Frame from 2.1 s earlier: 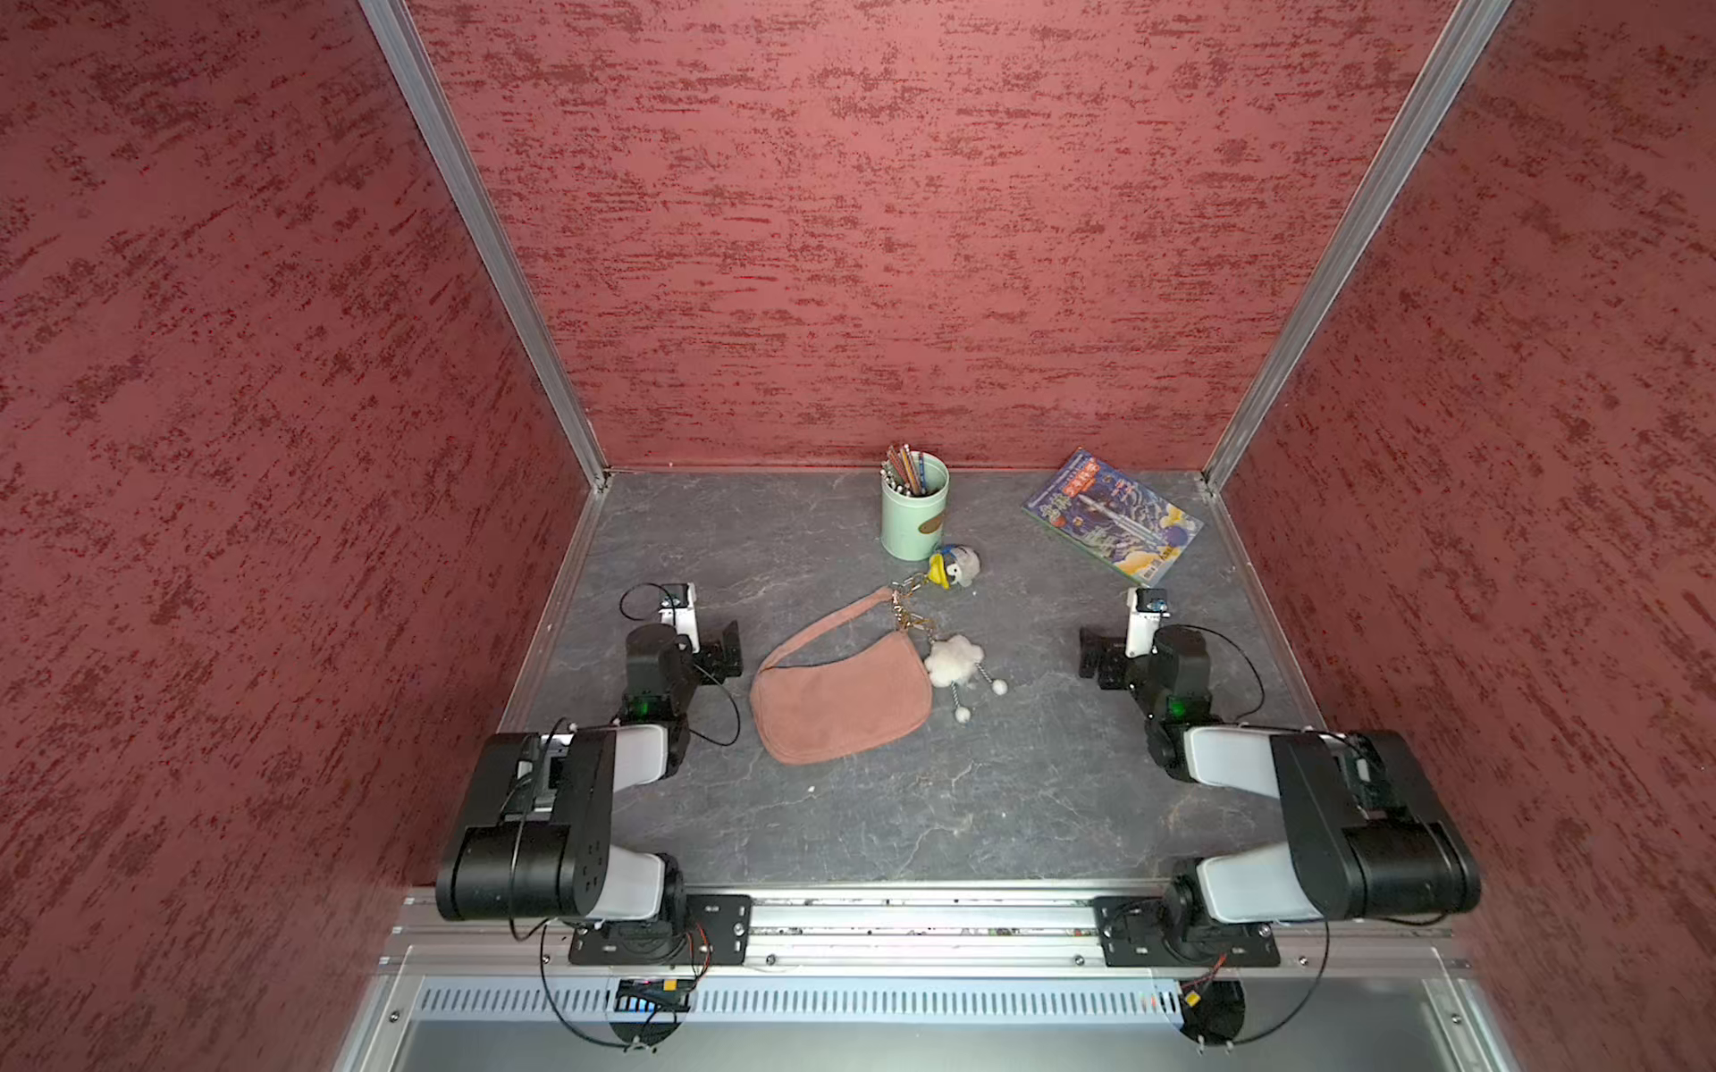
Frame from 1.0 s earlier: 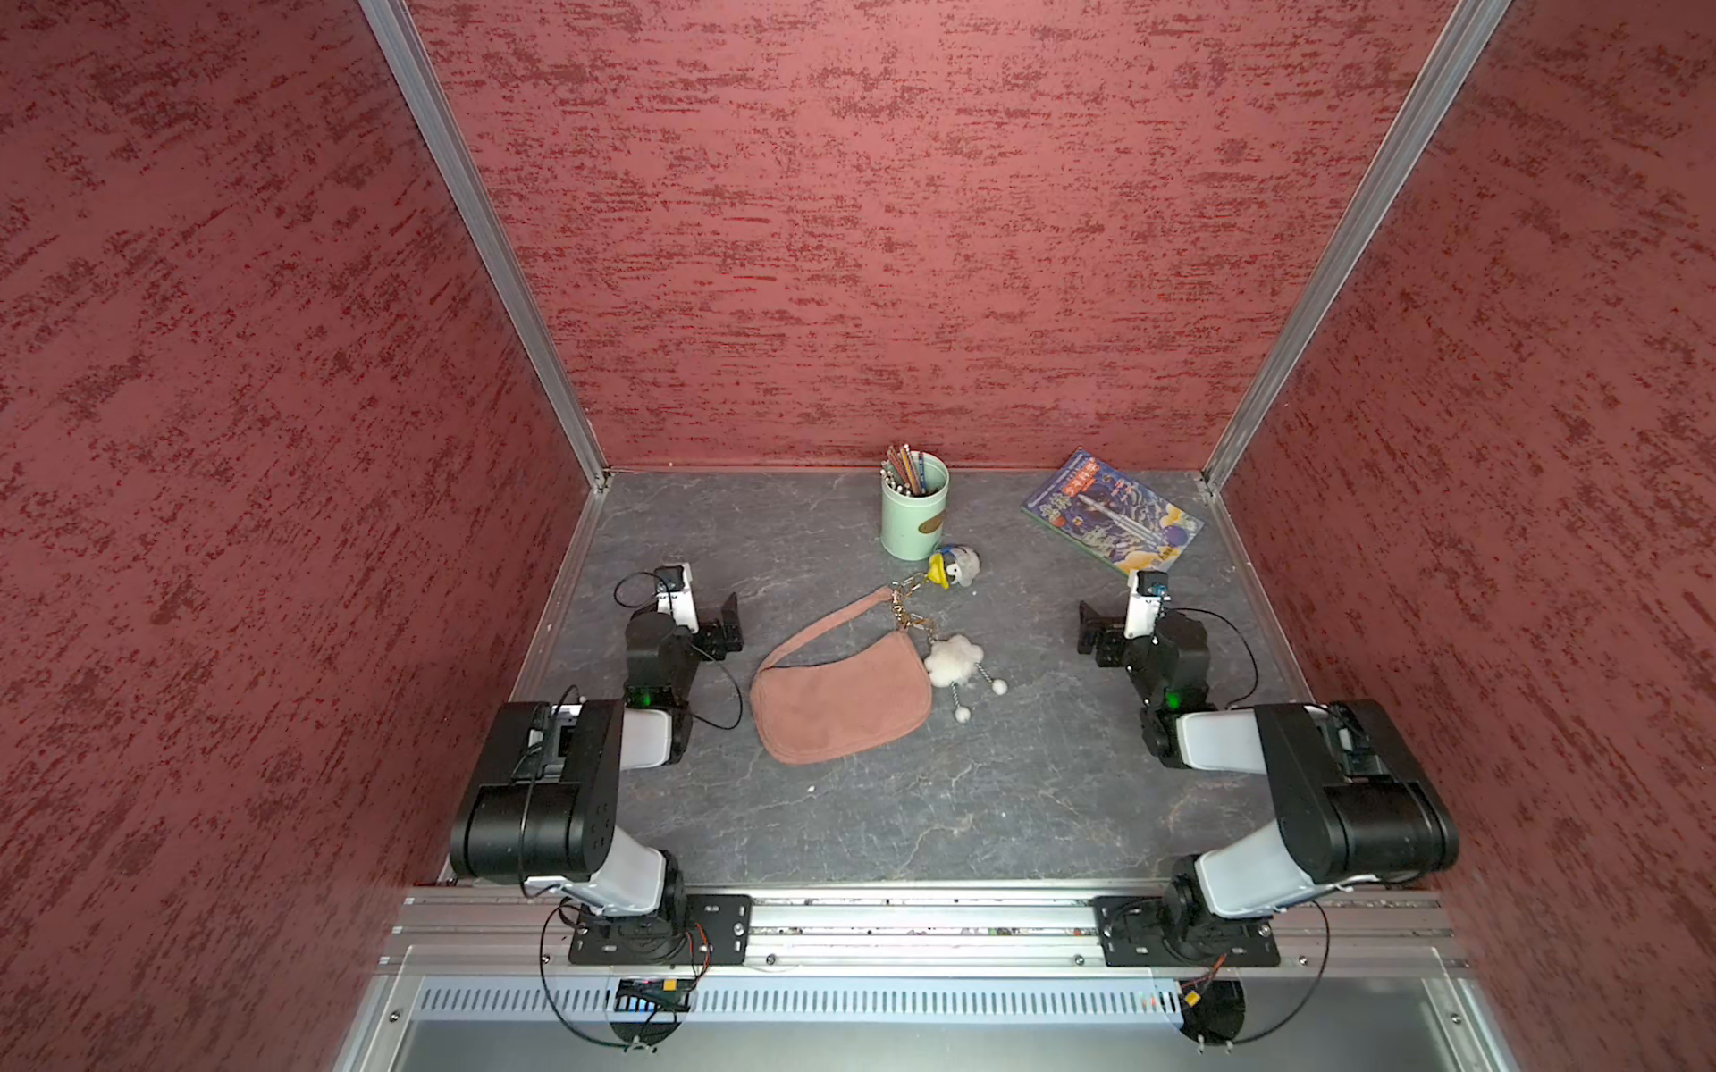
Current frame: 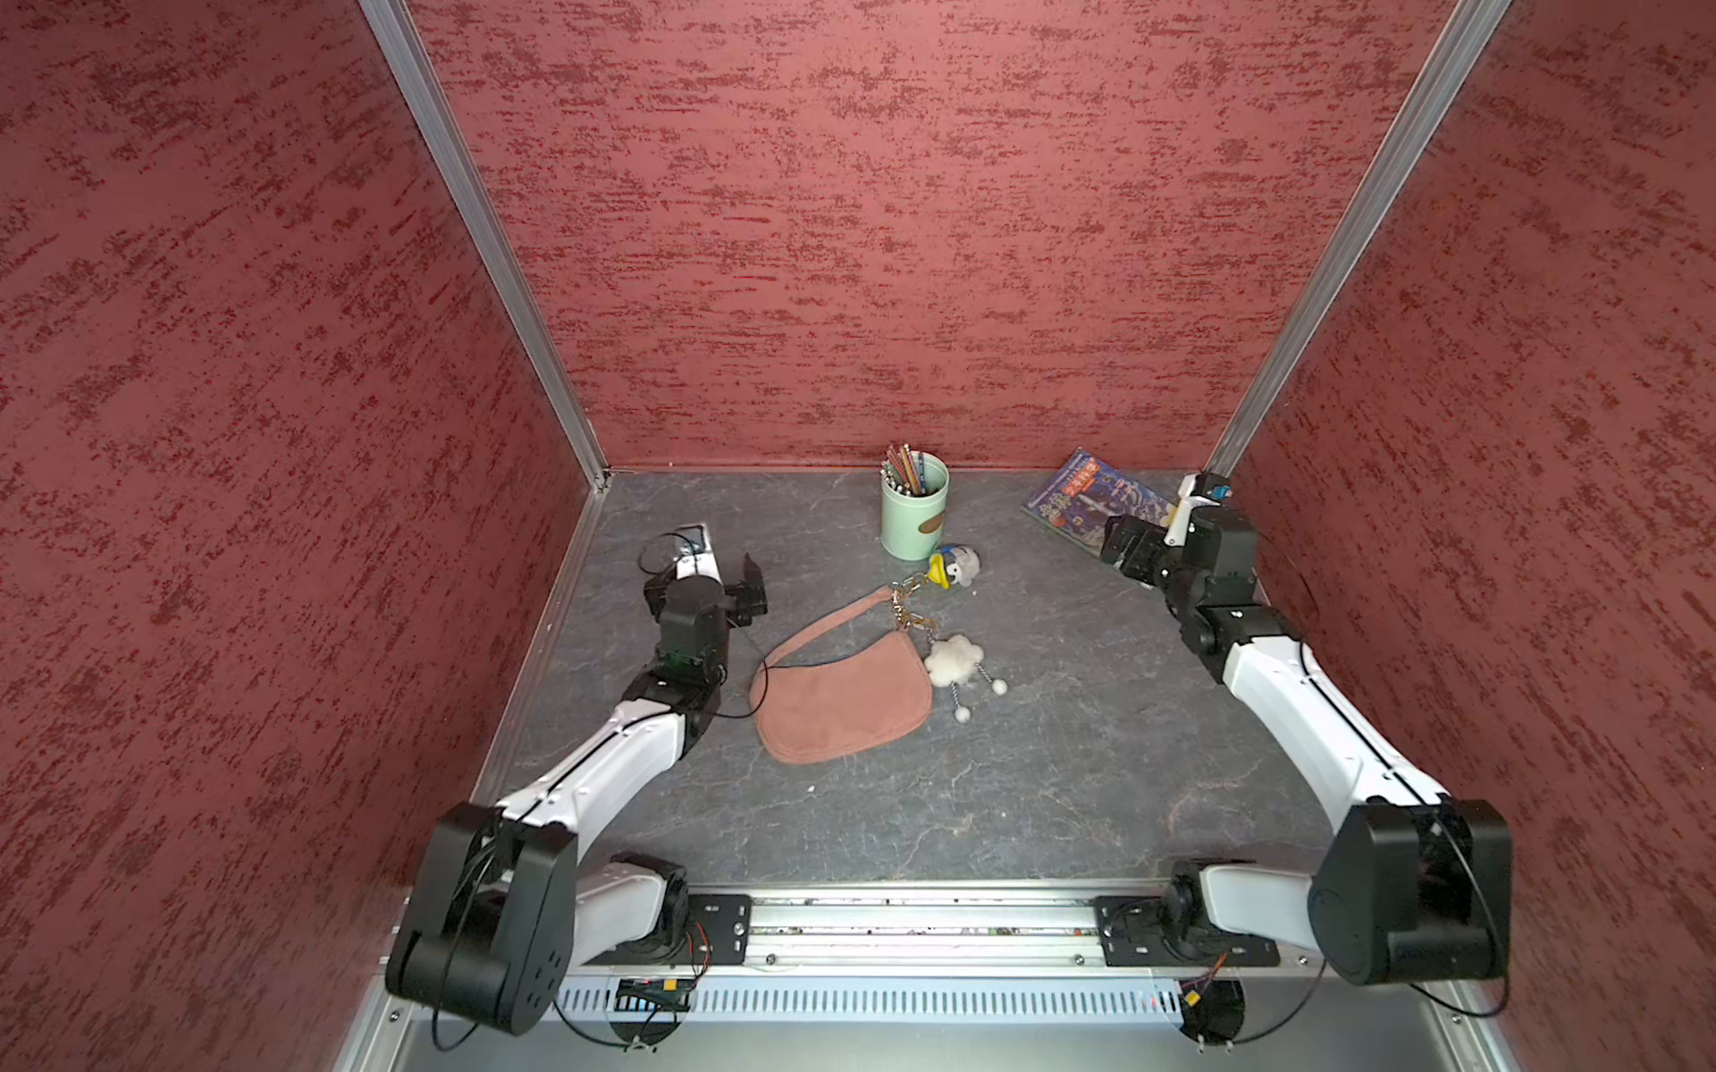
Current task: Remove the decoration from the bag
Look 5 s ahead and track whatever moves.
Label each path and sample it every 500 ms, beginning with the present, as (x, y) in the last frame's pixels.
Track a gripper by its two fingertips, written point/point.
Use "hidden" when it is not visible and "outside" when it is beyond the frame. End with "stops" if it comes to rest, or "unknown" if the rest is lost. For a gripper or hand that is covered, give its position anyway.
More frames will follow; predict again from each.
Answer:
pink shoulder bag: (839, 694) (839, 694) (839, 695) (839, 699) (839, 702) (843, 697) (852, 683) (860, 676) (865, 679) (877, 680) (902, 674)
yellow and grey plush charm: (952, 565) (952, 565) (952, 565) (952, 565) (952, 565) (945, 572) (927, 588) (914, 604) (907, 609) (911, 606) (928, 609)
robot's left gripper: (676, 567)/(745, 559) (681, 624)/(739, 592) (743, 671)/(789, 651) (784, 621)/(829, 612) (825, 616)/(867, 626) (854, 618)/(858, 619) (864, 567)/(865, 568) (879, 571)/(880, 572) (881, 566)/(883, 568) (807, 542)/(847, 549) (930, 664)/(967, 673)
robot's right gripper: (1111, 522)/(1170, 543) (978, 598)/(1019, 607) (905, 666)/(931, 663) (906, 696)/(934, 693) (920, 653)/(950, 652) (923, 658)/(952, 658) (917, 628)/(954, 624) (897, 609)/(933, 591) (901, 591)/(919, 582) (921, 564)/(927, 563) (944, 585)/(952, 587)

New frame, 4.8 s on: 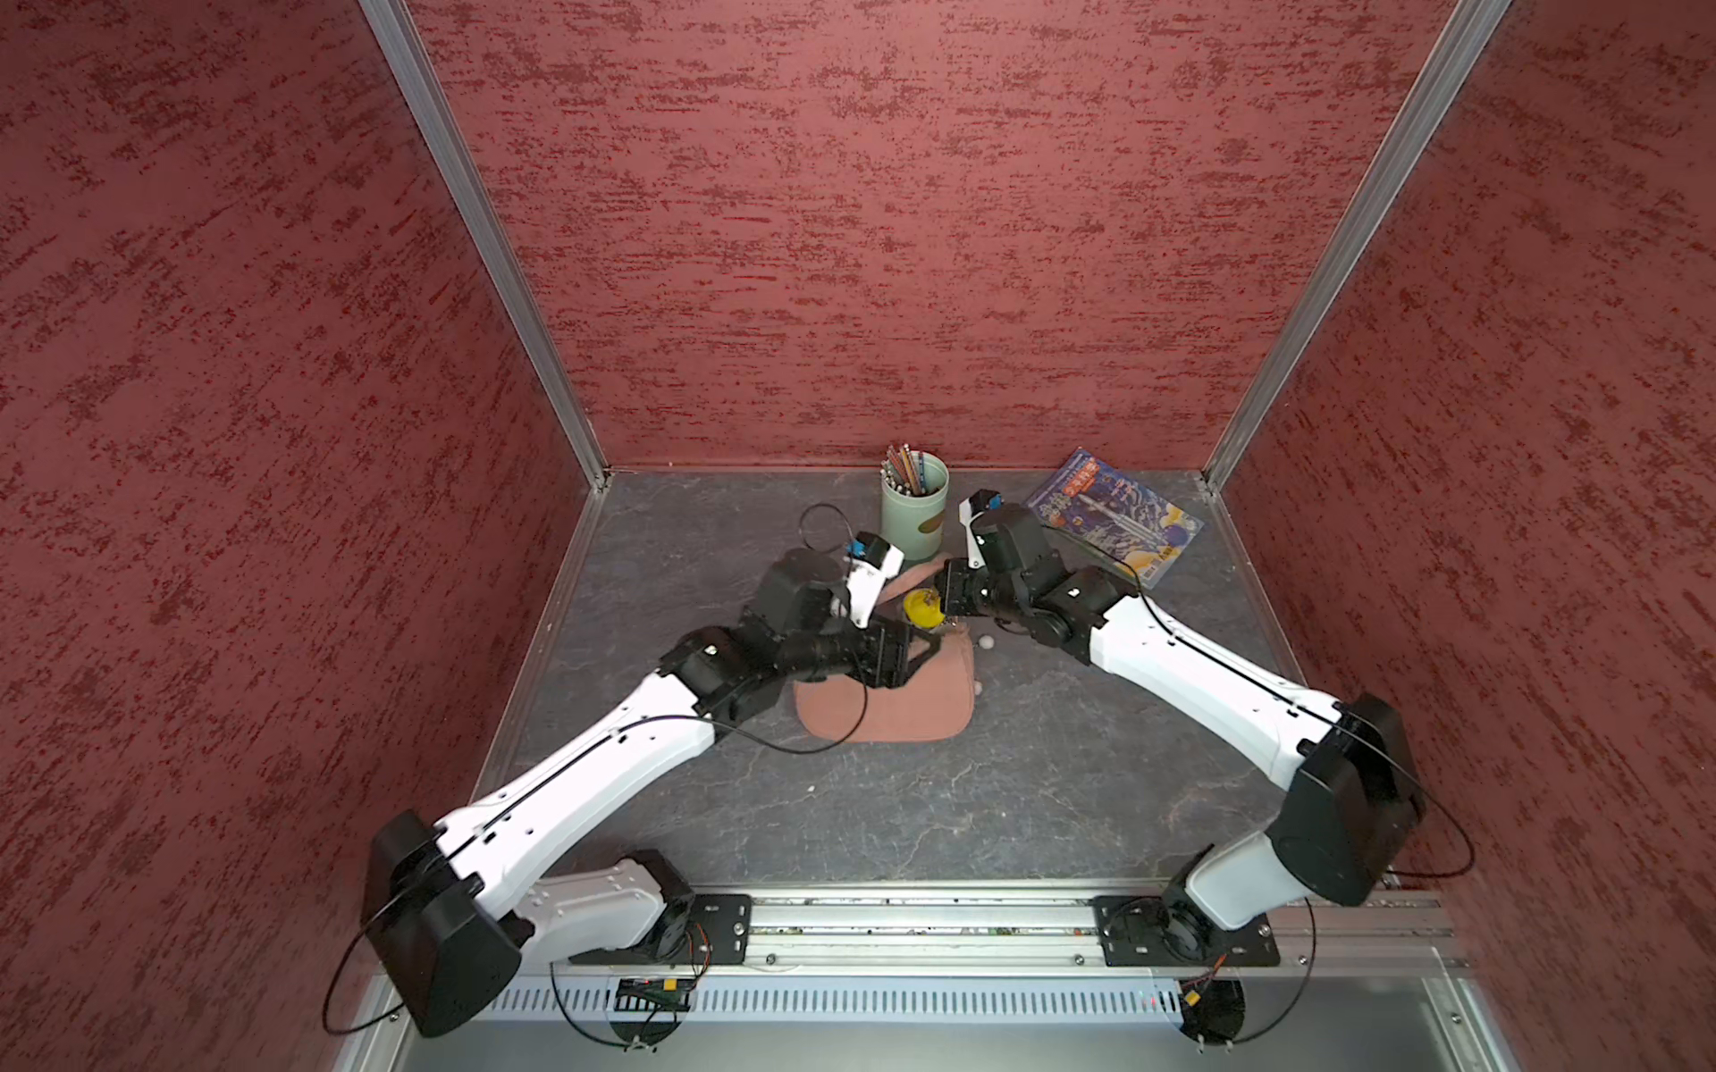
pink shoulder bag: (890, 678) (919, 669) (947, 660) (976, 651) (971, 654) (967, 656) (958, 660) (951, 690) (937, 702) (929, 689) (930, 674)
white fluffy plush charm: (973, 651) hidden hidden hidden hidden hidden (1016, 662) hidden hidden hidden (995, 657)
yellow and grey plush charm: (922, 611) (936, 605) (949, 599) (963, 592) (963, 599) (963, 606) (952, 615) (937, 636) (916, 646) (909, 635) (914, 621)
robot's left gripper: (899, 628)/(936, 642) (949, 638)/(979, 640) (966, 619)/(993, 618) (994, 616)/(1008, 616) (985, 609)/(999, 609) (994, 604)/(995, 604) (971, 594)/(973, 595) (949, 598)/(949, 600) (947, 610)/(947, 612) (941, 596)/(940, 598) (936, 572)/(937, 574)
robot's right gripper: (937, 579)/(944, 580) (953, 584)/(960, 587) (965, 578)/(971, 583) (972, 574)/(978, 580) (972, 570)/(978, 576) (968, 565)/(975, 573) (946, 553)/(968, 569) (996, 594)/(1011, 589) (967, 644)/(976, 624) (949, 634)/(949, 620) (960, 621)/(961, 619)

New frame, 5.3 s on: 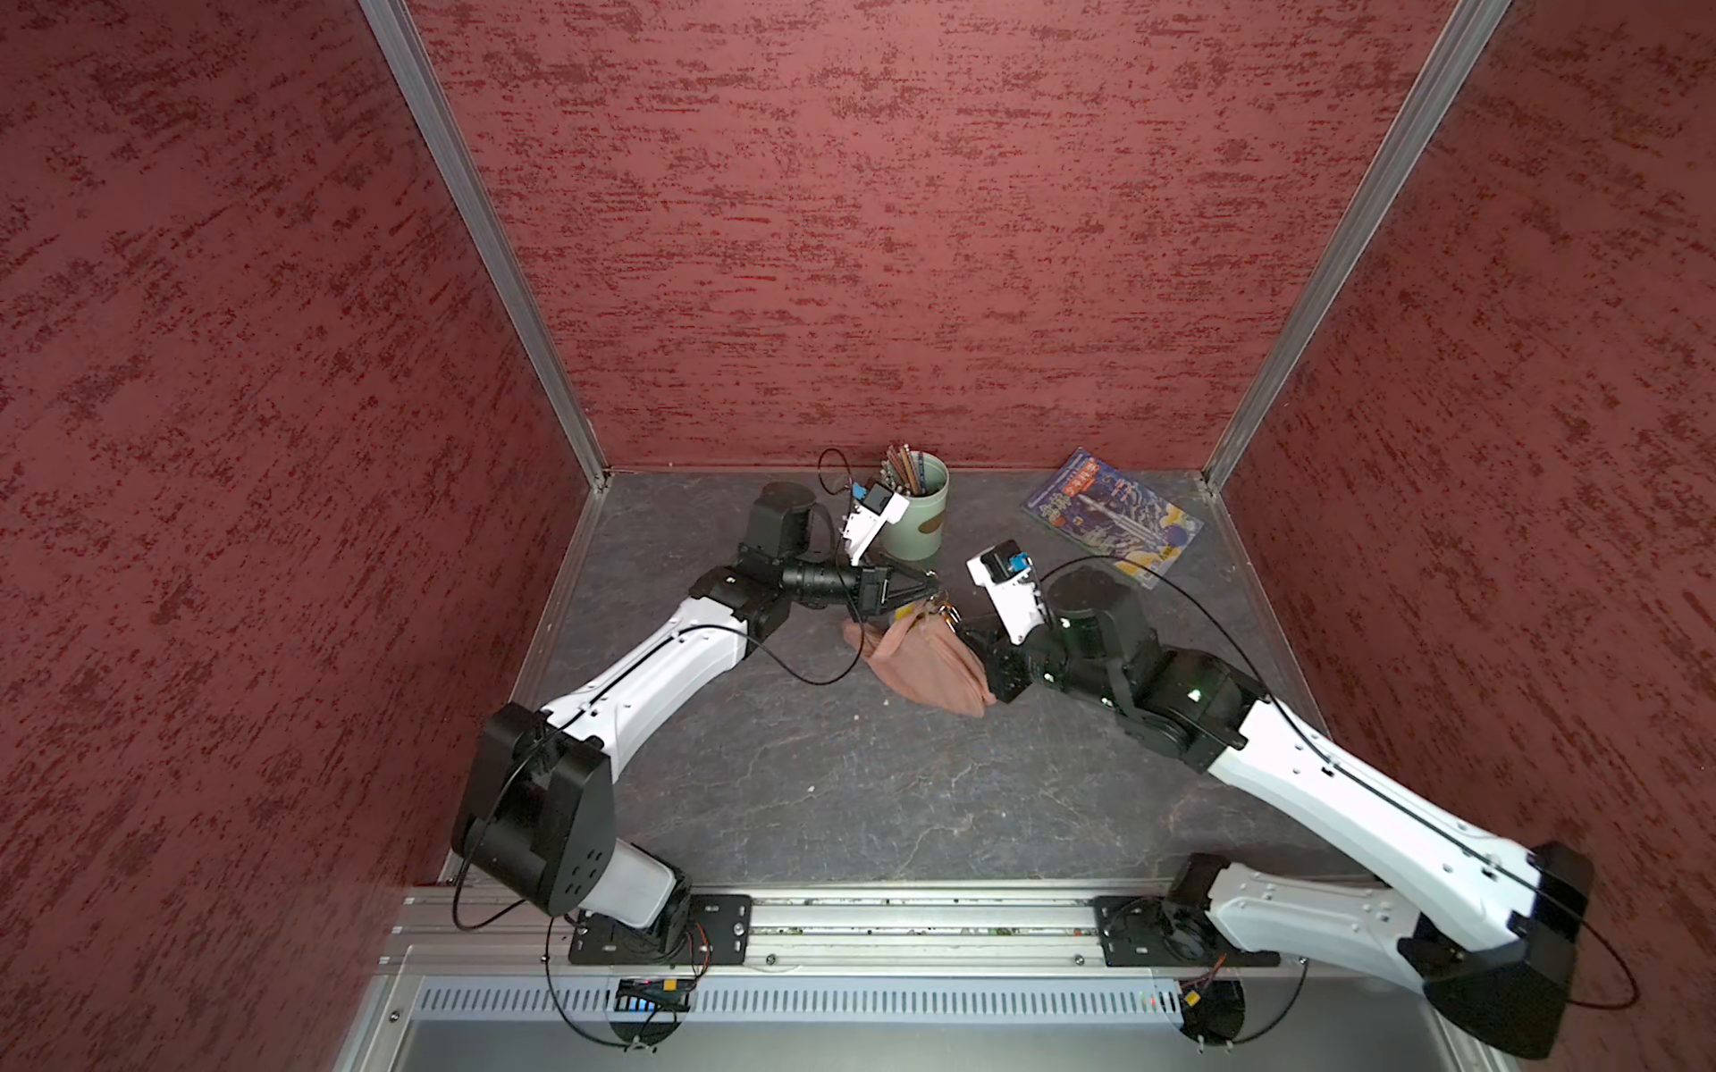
pink shoulder bag: (925, 659) (906, 654) (919, 660) (917, 683) (914, 697) (920, 679) (922, 689) (925, 686) (922, 673) stops
robot's right gripper: (955, 632)/(959, 629) (920, 667)/(941, 652) (986, 639)/(1003, 626) (950, 647)/(969, 619) (952, 648)/(965, 617) (950, 660)/(959, 628) (947, 647)/(956, 618) (936, 649)/(948, 618) (939, 639)/(946, 621) (942, 627)/(947, 618) (943, 616)/(950, 608)

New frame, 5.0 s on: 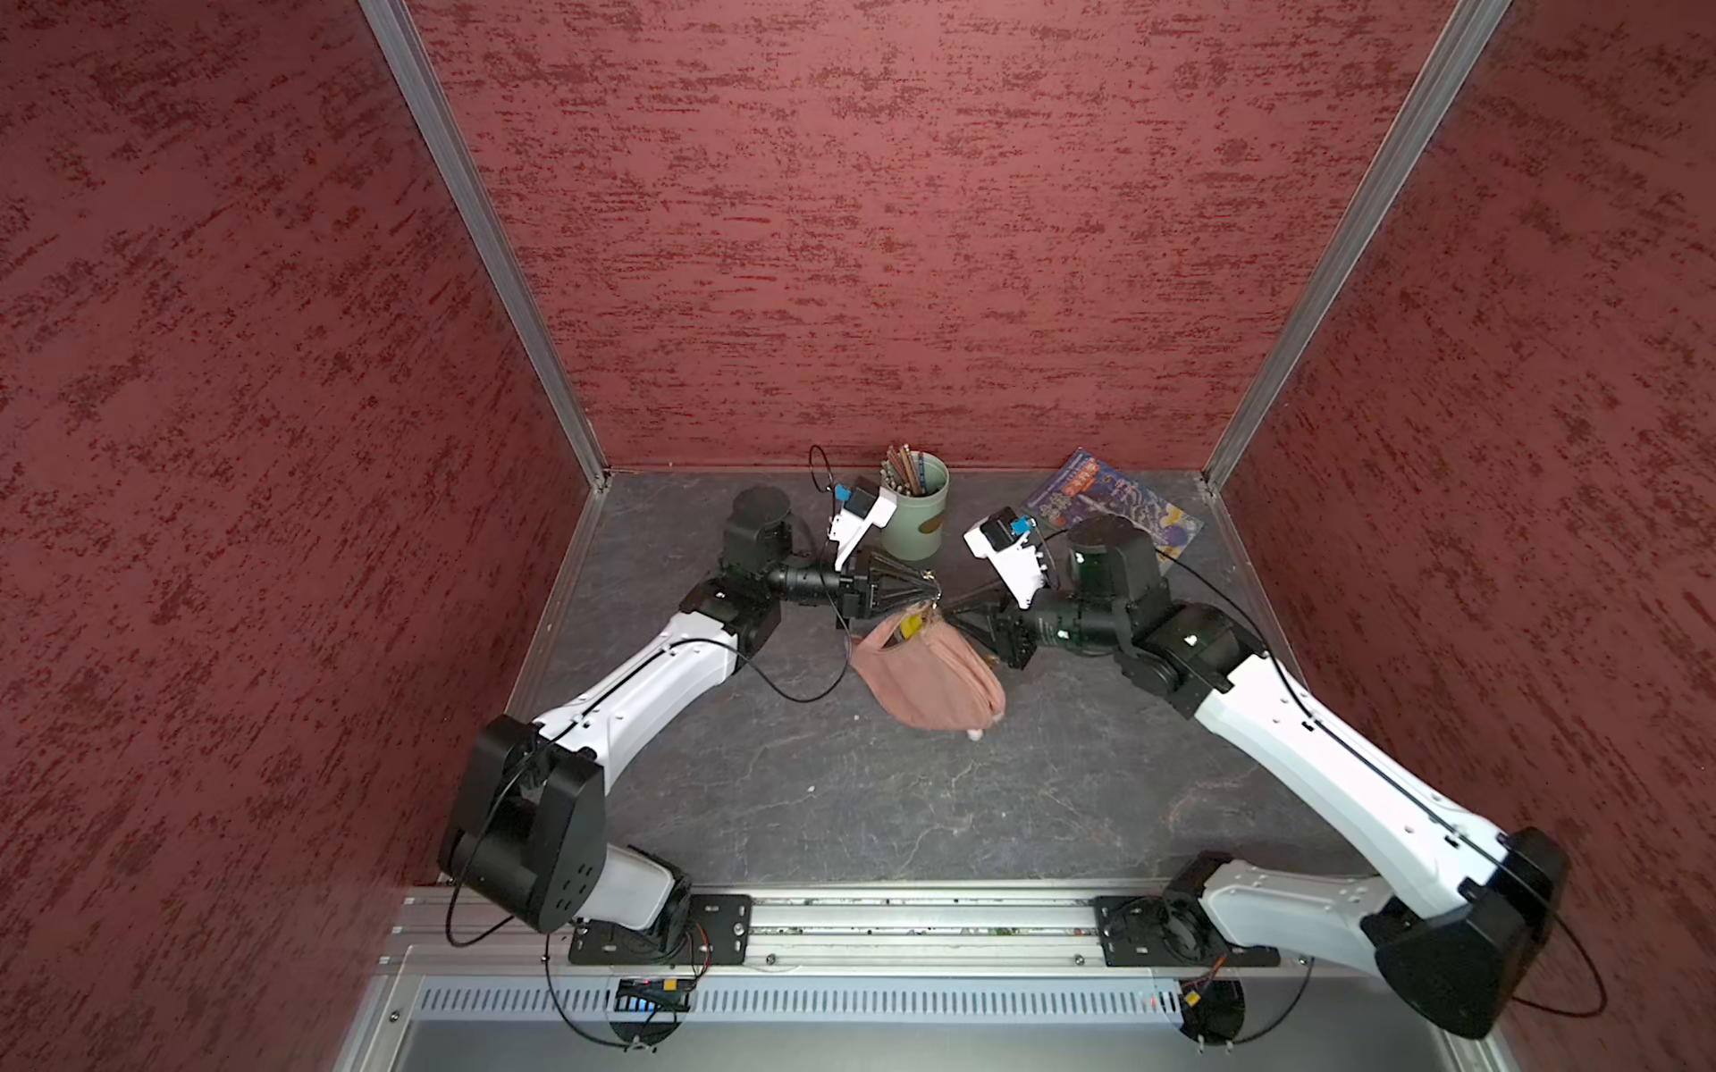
pink shoulder bag: (928, 670) (921, 662) (919, 657) (923, 659) (927, 662) (924, 675) (920, 691) (915, 707) (912, 688) (910, 660) (905, 647)
white fluffy plush charm: (971, 694) (1021, 697) (1051, 699) stops
yellow and grey plush charm: (912, 624) (878, 626) (862, 630) (871, 639) (880, 647) (892, 649) (905, 650) (917, 651) hidden hidden hidden
robot's left gripper: (935, 588)/(935, 589) (904, 559)/(905, 561) (891, 583)/(892, 583) (887, 581)/(889, 582) (899, 578)/(900, 579) (918, 587)/(919, 588) (906, 580)/(929, 588) (869, 688)/(905, 708) (889, 705)/(914, 722) (883, 670)/(885, 671) (875, 659)/(876, 658)
robot's right gripper: (943, 616)/(950, 608) (976, 614)/(1000, 607) (1025, 682)/(1063, 690) (1023, 712)/(1051, 716) (981, 646)/(1023, 642) (916, 651)/(943, 651) (942, 664)/(945, 666) (942, 660)/(948, 665) (936, 665)/(943, 673) (951, 618)/(983, 641) (964, 629)/(992, 640)

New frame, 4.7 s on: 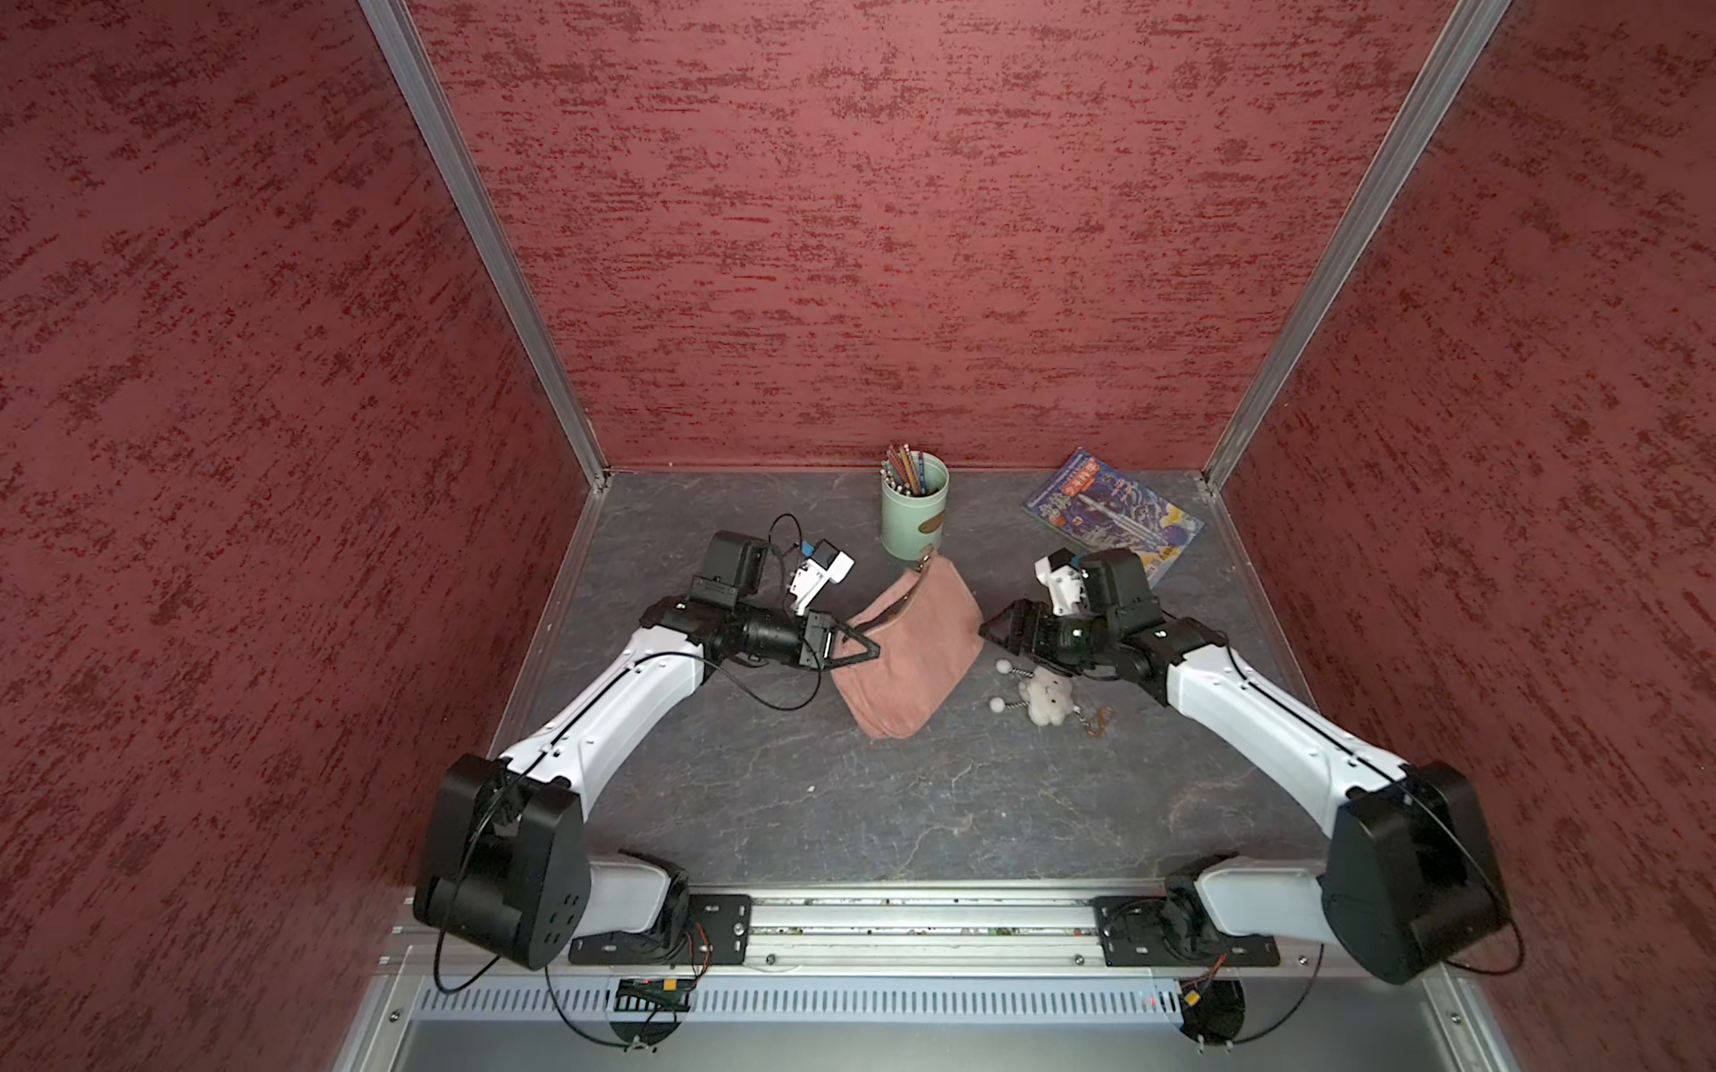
pink shoulder bag: (909, 649) (903, 646) (897, 643) (885, 645) (867, 673) (882, 692) (889, 691) (886, 697) (886, 696) (897, 699) (907, 728)
yellow and grey plush charm: hidden hidden hidden hidden (943, 667) (970, 691) (976, 691) (976, 691) hidden hidden (947, 616)
robot's left gripper: (876, 653)/(878, 653) (879, 663)/(880, 663) (877, 663)/(878, 663) (844, 614)/(846, 613) (829, 685)/(832, 683) (790, 674)/(824, 668) (810, 677)/(859, 684) (841, 672)/(894, 692) (920, 710)/(954, 747) (926, 717)/(926, 719) (916, 745)/(916, 747)
robot's right gripper: (978, 631)/(1011, 646) (950, 626)/(976, 638) (944, 635)/(946, 637) (952, 575)/(953, 576) (958, 655)/(969, 662) (958, 665)/(987, 672) (971, 679)/(1002, 686) (962, 690)/(994, 697) (985, 694)/(1016, 705) (968, 701)/(989, 713) (945, 663)/(954, 671)

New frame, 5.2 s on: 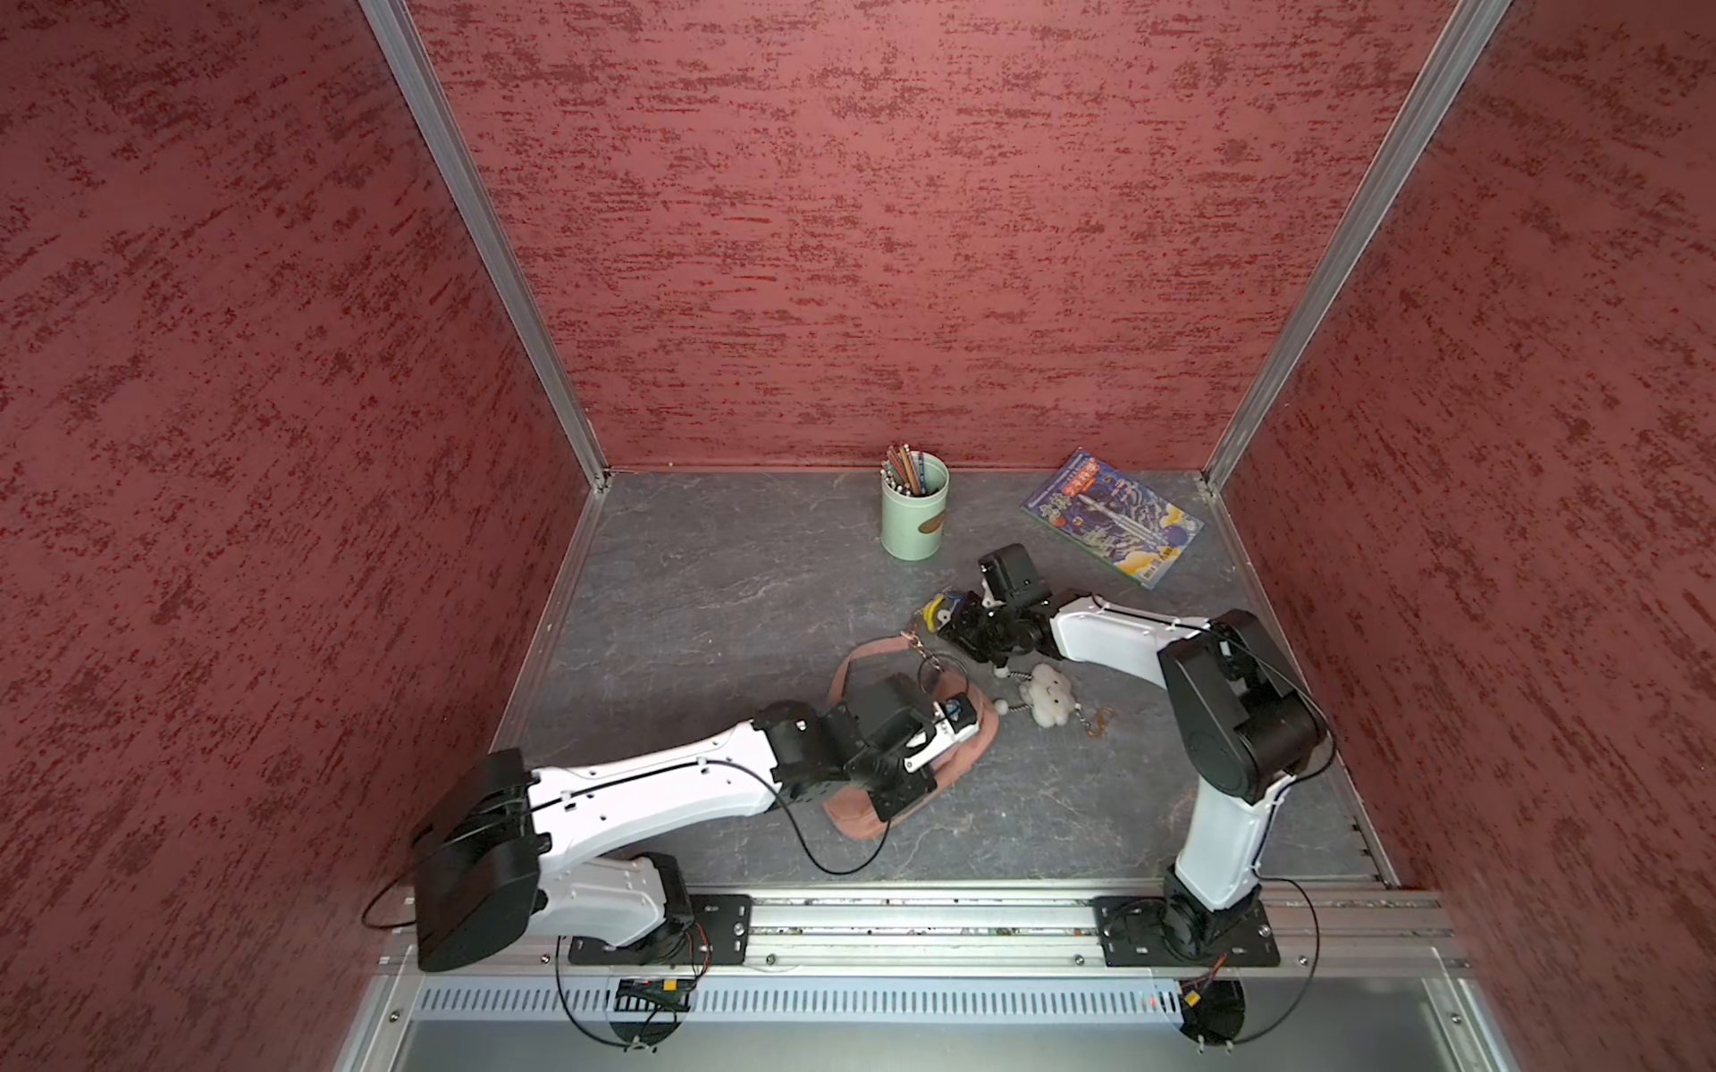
pink shoulder bag: (909, 745) (898, 758) (896, 761) (896, 761) (896, 761) (895, 751) (893, 734) (893, 726) (888, 716) (884, 715) (874, 710)
yellow and grey plush charm: (947, 616) (955, 616) hidden hidden hidden hidden (925, 649) (920, 651) (917, 657) (905, 653) (896, 643)
robot's left gripper: (928, 774)/(929, 776) (908, 735)/(938, 771) (824, 624)/(860, 624) (820, 618)/(852, 614) (837, 626)/(868, 624) (855, 659)/(886, 663) (893, 675)/(923, 682) (901, 651)/(926, 654) (918, 627)/(926, 628) (919, 619)/(921, 619) (900, 605)/(903, 603)
robot's right gripper: (942, 631)/(952, 639) (981, 627)/(1007, 640) (913, 660)/(943, 650) (900, 677)/(920, 660) (901, 665)/(918, 650) (894, 641)/(896, 640) (889, 627)/(892, 626) (894, 618)/(897, 618) (895, 606)/(897, 607) (893, 589)/(911, 592) (920, 625)/(946, 623)

